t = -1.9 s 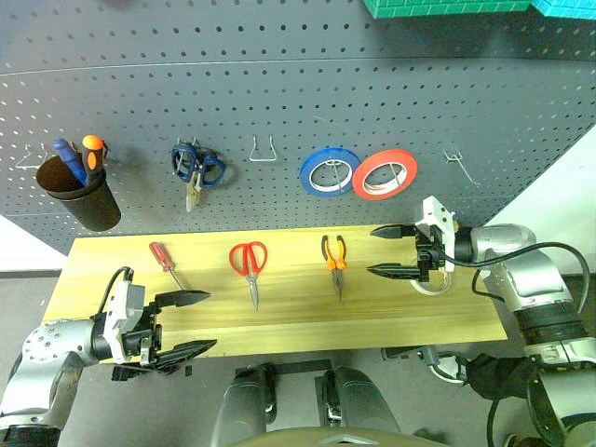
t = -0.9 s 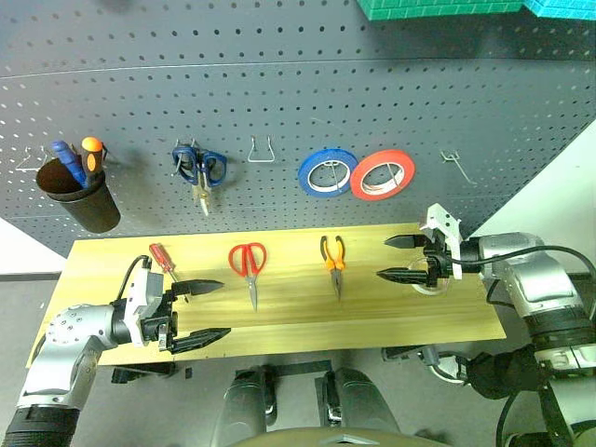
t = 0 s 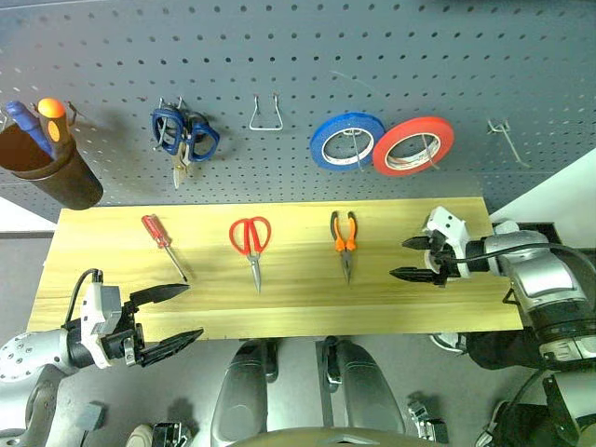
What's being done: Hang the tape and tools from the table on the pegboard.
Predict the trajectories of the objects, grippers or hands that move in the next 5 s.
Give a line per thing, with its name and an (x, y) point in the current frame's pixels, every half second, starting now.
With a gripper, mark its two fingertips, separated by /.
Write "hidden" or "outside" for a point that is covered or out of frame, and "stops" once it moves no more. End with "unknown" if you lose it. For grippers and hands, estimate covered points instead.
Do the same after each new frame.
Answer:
white tape roll: (447, 262) (452, 259) (453, 260) (453, 259) (453, 259) (451, 263) (459, 239) (470, 199) (478, 161) (462, 150) (452, 145)
orange-handled pliers: (345, 243) (348, 241) (349, 240) (349, 240) (349, 239) (349, 239) (344, 241) (338, 242) stops
red-handled screwdriver: (163, 242) (164, 238) (165, 237) (165, 236) (165, 236) (166, 236) (163, 241) (160, 247) (156, 252) stops
left gripper: (190, 286)/(204, 330) (200, 284)/(212, 330) (240, 259)/(251, 304) (282, 238)/(293, 280) (301, 233)/(312, 273) (307, 237)/(316, 279) (302, 240)/(310, 282) (292, 240)/(300, 283) (283, 240)/(291, 283) (278, 239)/(287, 281) (261, 242)/(273, 282)
right gripper: (401, 244)/(389, 272) (441, 242)/(423, 267) (451, 245)/(430, 269) (445, 248)/(423, 273) (440, 254)/(428, 271) (442, 267)/(434, 276) (450, 248)/(441, 255) (459, 212)/(450, 220) (465, 177)/(455, 186) (462, 159)/(433, 179) (439, 184)/(411, 210)

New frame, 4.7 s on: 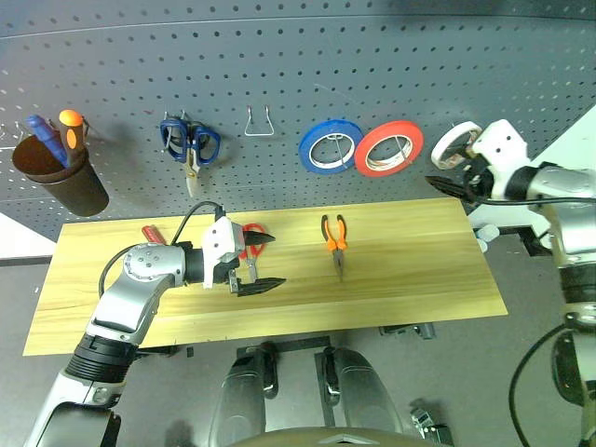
white tape roll: (457, 145) (449, 144) (455, 145) (491, 151) (496, 152) (496, 152) (495, 151) (493, 153) (493, 156) stops
orange-handled pliers: (336, 244) (333, 245) (336, 244) (352, 245) (355, 245) (354, 245) (352, 245) (349, 244) (345, 243) (339, 241) (324, 217)
red-handled scissors: (249, 250) (247, 251) (248, 250) (262, 246) stops
red-handled screwdriver: (161, 250) (160, 252) (162, 250) (178, 240) stops
left gripper: (276, 238)/(286, 279) (251, 245)/(265, 284) (222, 245)/(241, 281) (206, 249)/(228, 284) (222, 248)/(240, 286) (227, 244)/(242, 282) (231, 245)/(245, 284) (225, 248)/(240, 286) (215, 252)/(232, 290) (211, 254)/(228, 294) (199, 245)/(218, 286)
right gripper: (463, 152)/(426, 178) (423, 205)/(401, 231) (372, 224)/(352, 247) (354, 220)/(333, 239) (358, 213)/(340, 228) (357, 224)/(340, 235) (352, 231)/(340, 239) (344, 236)/(333, 242) (340, 240)/(332, 247) (338, 240)/(329, 247) (325, 218)/(316, 224)

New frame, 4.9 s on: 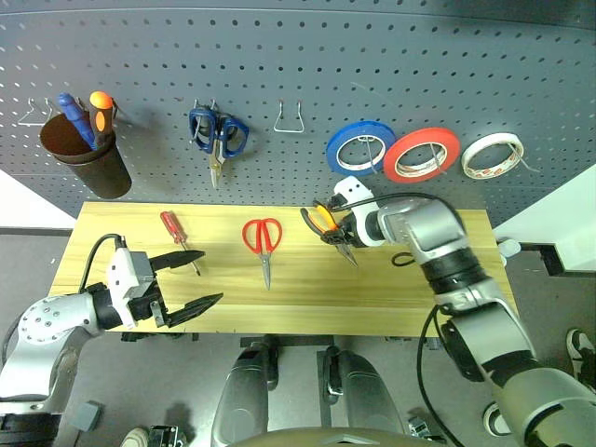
white tape roll: (493, 156) (484, 163) (475, 169) (467, 175) (462, 176) (451, 174) (445, 173) (442, 172) (436, 170) stops
orange-handled pliers: (328, 231) (312, 178) (297, 125) (288, 76) (286, 80) (274, 87) (269, 103) (272, 133) (268, 140) stops
red-handled scissors: (264, 246) (264, 251) (264, 256) (264, 261) (262, 261) (258, 262) (256, 262) stops
red-handled screwdriver: (179, 238) (181, 243) (184, 248) (186, 252) (186, 254) (181, 257) (180, 258) stops
left gripper: (206, 252)/(223, 293) (179, 223)/(203, 264) (153, 193)/(182, 235) (131, 169)/(165, 211) (145, 178)/(178, 218) (155, 184)/(187, 222) (158, 187)/(189, 225) (158, 191)/(189, 228) (157, 194)/(188, 229) (157, 210)/(194, 229) (168, 233)/(225, 245)
right gripper: (329, 232)/(320, 237) (314, 181)/(303, 187) (299, 130)/(286, 136) (290, 83)/(273, 88) (286, 87)/(270, 91) (274, 95)/(260, 98) (271, 102)/(253, 106) (276, 109)/(248, 115) (299, 62)/(256, 75) (304, 131)/(283, 160) (320, 195)/(314, 229)

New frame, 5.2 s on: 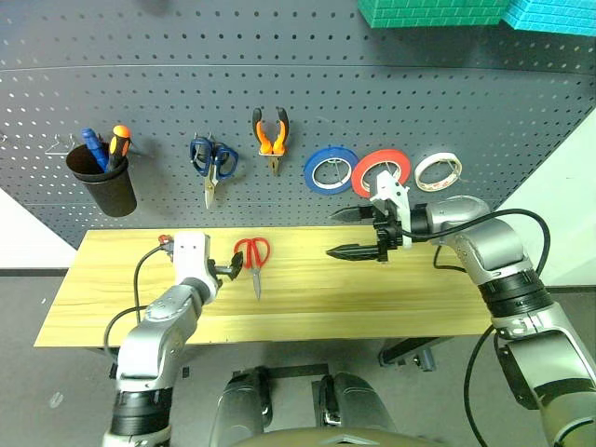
white tape roll: (438, 171) (444, 168) (455, 152) (472, 135) (469, 132) (473, 132) stops
orange-handled pliers: (272, 140) (272, 135) (270, 116) (267, 95) (263, 93) (264, 92) (266, 90) stops
red-handled scissors: (253, 262) (253, 259) (251, 248) (249, 237) (244, 237) (241, 236) (238, 235) (237, 235) (235, 235) (230, 235) (225, 236)
red-handled screwdriver: (177, 258) (174, 254) (170, 243) (163, 232) (160, 233) (160, 231) stops
left gripper: (173, 242)/(240, 252) (209, 258)/(257, 250) (222, 257)/(264, 255) (223, 251)/(267, 248) (230, 248)/(250, 246) (224, 248)/(247, 246) (214, 248)/(248, 246) (205, 249)/(245, 248) (210, 251)/(241, 251) (220, 251)/(233, 251) (217, 250)/(226, 251)
right gripper: (329, 217)/(326, 252) (339, 217)/(341, 253) (340, 217)/(342, 253) (339, 222)/(341, 257) (340, 222)/(341, 257) (340, 218)/(339, 253) (339, 212)/(338, 248) (335, 215)/(334, 250) (329, 221)/(329, 257) (330, 222)/(330, 259) (333, 217)/(333, 254)

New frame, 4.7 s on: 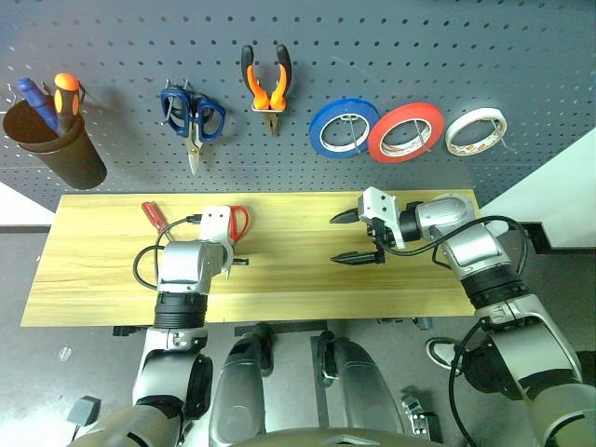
white tape roll: (476, 131) (477, 133) (470, 140) (462, 148) (458, 152) (456, 153) (456, 153) hidden hidden hidden (453, 155)
orange-handled pliers: (268, 89) (271, 90) (272, 99) (272, 110) (274, 116) stops
red-handled scissors: (229, 235) (223, 236) (218, 226) (207, 204) (181, 172) (179, 162) (194, 164) (201, 162) (202, 156) (205, 152) (206, 153)
red-handled screwdriver: (162, 229) (164, 228) (167, 232) (169, 236) (175, 242) stops
left gripper: (222, 251)/(231, 251) (213, 250)/(222, 251) (205, 244)/(214, 246) (194, 226)/(203, 228) (174, 195)/(183, 197) (173, 186)/(183, 187) (188, 186)/(197, 188) (195, 183)/(205, 185) (198, 175)/(207, 177) (199, 170)/(213, 173) (176, 171)/(222, 173)
right gripper: (330, 222)/(330, 259) (335, 213)/(335, 251) (338, 206)/(338, 245) (340, 198)/(340, 238) (340, 189)/(339, 231) (339, 187)/(338, 229) (333, 183)/(332, 224) (330, 154)/(327, 197) (330, 126)/(325, 171) (331, 126)/(323, 170) (331, 132)/(324, 176)

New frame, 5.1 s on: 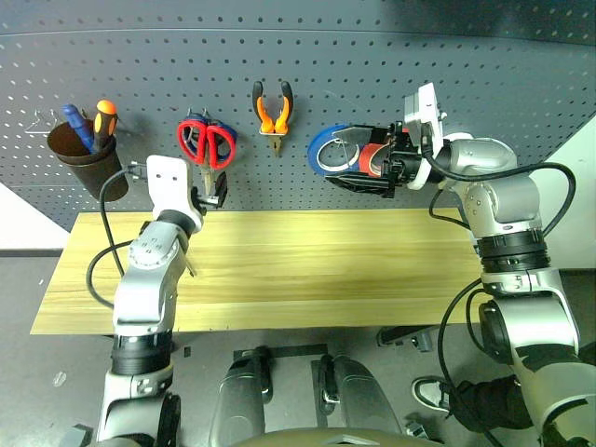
white tape roll: (453, 155) (453, 156) (466, 150) (484, 140) (494, 132) (503, 124) (510, 117) (495, 133) (480, 149) (466, 163) (463, 165)
orange-handled pliers: (274, 118) (278, 119) (285, 109) (292, 92) (290, 81) (288, 70) (287, 61) (289, 81) (290, 102) (291, 121) (291, 123)
red-handled scissors: (207, 154) (210, 152) (215, 141) (215, 126) (208, 118) (202, 110) (197, 103) (206, 119) (215, 135) (222, 149) (224, 152)
red-handled screwdriver: (174, 243) (177, 241) (179, 233) (179, 222) (177, 221) (175, 221) (175, 226) (167, 209) (159, 192) (129, 148) (86, 61)
left gripper: (170, 171)/(223, 173) (127, 221)/(190, 222) (121, 224)/(176, 219) (116, 225)/(165, 215) (130, 224)/(171, 212) (143, 223)/(178, 209) (158, 226)/(186, 214) (153, 207)/(178, 199) (147, 188)/(170, 183) (118, 142)/(142, 140) (68, 48)/(98, 49)
right gripper: (331, 133)/(324, 177) (318, 179)/(318, 219) (294, 193)/(293, 231) (277, 204)/(276, 239) (284, 206)/(283, 241) (291, 207)/(290, 242) (296, 206)/(295, 241) (295, 188)/(297, 227) (294, 170)/(299, 212) (293, 156)/(299, 200) (289, 152)/(294, 196)

